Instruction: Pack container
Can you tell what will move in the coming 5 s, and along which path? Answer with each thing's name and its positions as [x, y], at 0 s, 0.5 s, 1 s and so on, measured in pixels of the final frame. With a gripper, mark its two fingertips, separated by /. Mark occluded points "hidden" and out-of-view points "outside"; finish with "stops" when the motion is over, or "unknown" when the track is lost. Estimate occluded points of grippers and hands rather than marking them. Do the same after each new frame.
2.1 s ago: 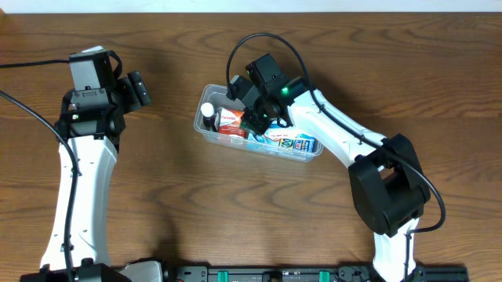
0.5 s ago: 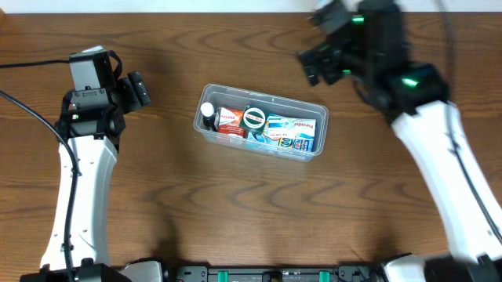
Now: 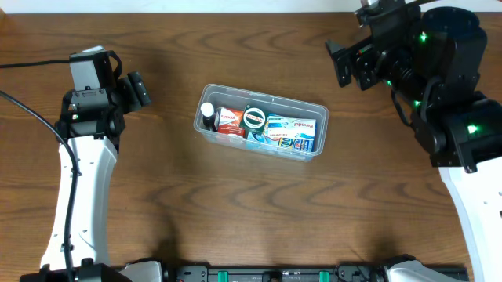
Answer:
robot's left gripper: [92, 97]/[133, 83] [92, 97]/[133, 83] [92, 97]/[133, 84] [92, 97]/[133, 84] [92, 97]/[133, 84] [92, 97]/[133, 84] [92, 97]/[133, 84] [92, 97]/[133, 84] [95, 102]/[137, 89] [93, 143]/[139, 129] [121, 177]/[161, 166]
robot's right gripper: [328, 41]/[378, 12] [330, 54]/[379, 27] [339, 130]/[385, 106] [337, 160]/[380, 140] [335, 167]/[377, 148] [344, 167]/[386, 152] stops

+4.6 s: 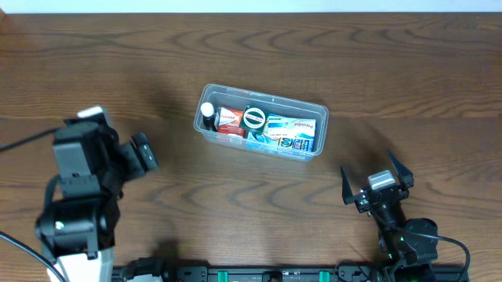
robot's left gripper: [97, 152]/[143, 138] [125, 172]/[164, 162] [130, 155]/[170, 149] [133, 166]/[172, 160] [130, 163]/[170, 158] [131, 159]/[174, 158] stops

